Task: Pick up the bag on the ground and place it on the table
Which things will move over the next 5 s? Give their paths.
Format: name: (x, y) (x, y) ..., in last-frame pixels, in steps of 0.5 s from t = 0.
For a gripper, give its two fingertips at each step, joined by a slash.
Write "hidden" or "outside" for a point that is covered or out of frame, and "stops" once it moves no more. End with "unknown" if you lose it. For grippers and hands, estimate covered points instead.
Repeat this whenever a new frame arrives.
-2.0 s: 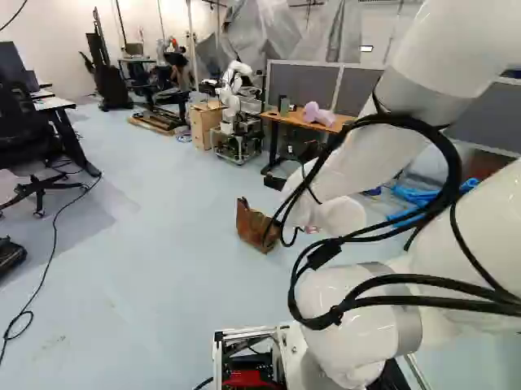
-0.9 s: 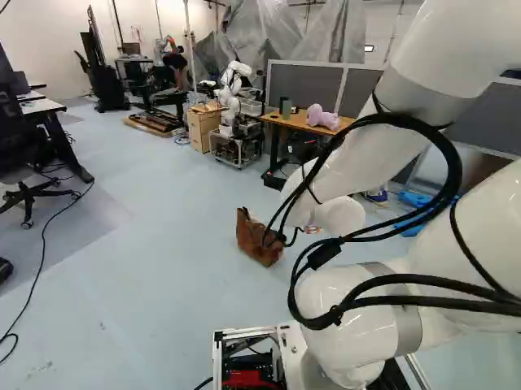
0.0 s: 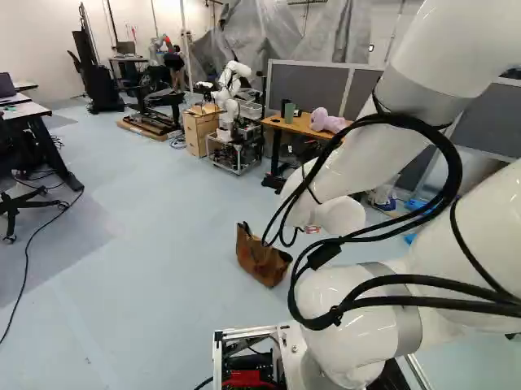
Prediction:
robot's right gripper: (270, 176)/(306, 175) (270, 175)/(305, 174) (268, 175)/(302, 174) (262, 191)/(294, 189) (261, 211)/(292, 208) (262, 226)/(293, 223) (261, 231)/(291, 228) (261, 237)/(290, 234) (260, 240)/(288, 237) (257, 241)/(285, 238) (253, 241)/(279, 237)

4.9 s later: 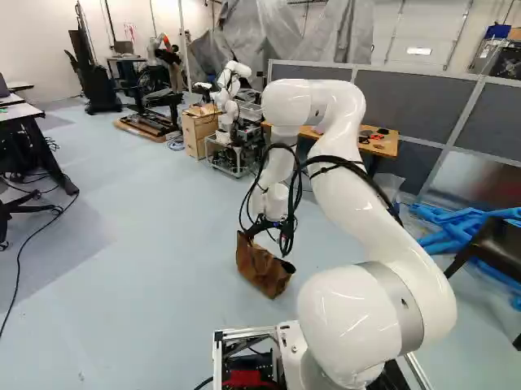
robot's right gripper: (254, 242)/(280, 238) (252, 244)/(277, 239) (253, 251)/(275, 240) (254, 259)/(272, 242) (255, 264)/(270, 246) (255, 268)/(270, 250) (255, 272)/(269, 254) (257, 271)/(267, 259) (262, 265)/(262, 264) (262, 261)/(263, 260) (262, 256)/(263, 256)

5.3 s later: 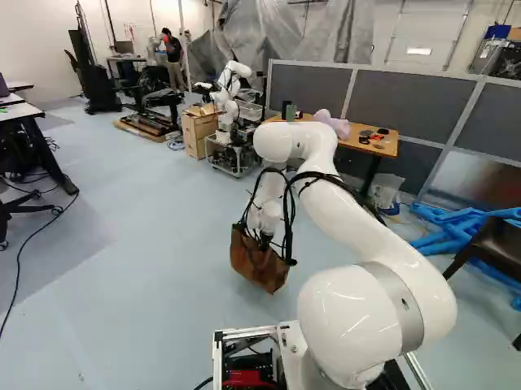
brown paper bag: (260, 259) (260, 255) (260, 250) (261, 244) (263, 239) (266, 234) (269, 228) (271, 222) (273, 217) (275, 211) (277, 206)
robot's right gripper: (263, 254)/(263, 253) (263, 249)/(264, 248) (263, 244)/(264, 244) (264, 239)/(264, 238) (266, 233)/(266, 232) (268, 228)/(269, 228) (271, 223)/(271, 223) (273, 217)/(274, 217) (275, 212)/(276, 211) (277, 206)/(278, 205) (279, 201)/(280, 200)

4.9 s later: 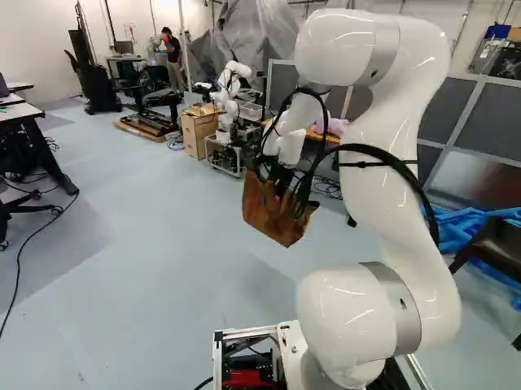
brown paper bag: (277, 207) (279, 202) (282, 199) (285, 195) (289, 191) (292, 188) (295, 184) (297, 175) (299, 166) (301, 156) (302, 147)
robot's right gripper: (279, 202)/(280, 201) (281, 198)/(282, 197) (284, 194)/(285, 193) (287, 190)/(287, 189) (290, 186)/(290, 185) (293, 182)/(294, 181) (296, 177)/(297, 177) (297, 169)/(298, 168) (299, 160)/(299, 159) (300, 150)/(301, 150) (301, 141)/(302, 141)

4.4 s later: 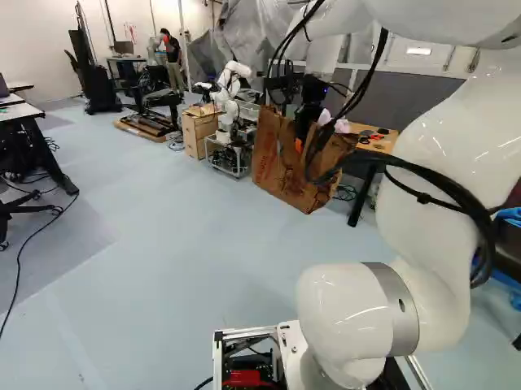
brown paper bag: (300, 158) (302, 149) (303, 139) (304, 128) (306, 118) (307, 113) stops
robot's right gripper: (299, 152)/(300, 152) (300, 143)/(301, 142) (302, 133)/(302, 133) (303, 122)/(304, 122) (304, 111)/(305, 111) (304, 106)/(305, 106) stops

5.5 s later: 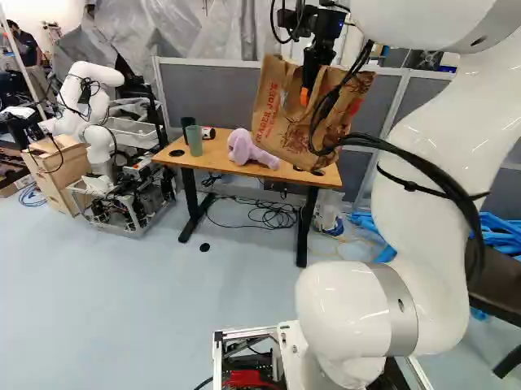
brown paper bag: (308, 112) (308, 112) (308, 112) (308, 112) (308, 112) (308, 112) (308, 112) (307, 111) (304, 110) (297, 114) (294, 124)
robot's right gripper: (304, 106)/(305, 106) (304, 106)/(305, 106) (304, 106)/(305, 106) (304, 106)/(305, 106) (304, 106)/(305, 106) (304, 106)/(305, 106) (304, 106)/(305, 106) (304, 106)/(305, 106) (301, 104)/(302, 104) (295, 108)/(296, 108) (292, 118)/(293, 118)

